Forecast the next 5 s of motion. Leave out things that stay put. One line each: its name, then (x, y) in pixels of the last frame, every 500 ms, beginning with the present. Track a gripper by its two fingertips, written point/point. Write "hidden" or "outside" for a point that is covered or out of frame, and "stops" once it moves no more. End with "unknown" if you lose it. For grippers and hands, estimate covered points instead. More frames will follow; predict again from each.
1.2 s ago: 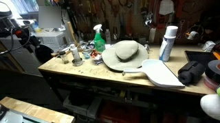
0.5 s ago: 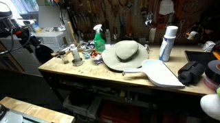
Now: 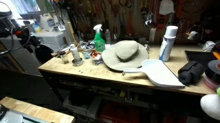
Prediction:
gripper: (40, 51)/(33, 53) (43, 50)/(35, 51) (66, 49)/(57, 50) (68, 49)/(59, 50) (69, 50)/(63, 50) (72, 53)/(67, 52) (76, 53)/(70, 50) (79, 50)/(73, 47) (79, 50)/(73, 48) (76, 52)/(72, 51) (76, 50)/(72, 49)

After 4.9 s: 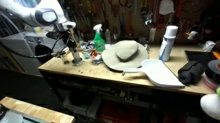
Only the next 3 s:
small white bottle: (75, 54) (70, 45) (60, 43) (61, 44) (66, 46) (69, 47) (69, 47)
gripper: (76, 52)/(72, 51) (72, 41)/(68, 40) (60, 39)/(55, 39) (59, 39)/(54, 39) (66, 43)/(62, 43) (69, 45)/(65, 44) (72, 40)/(66, 39)

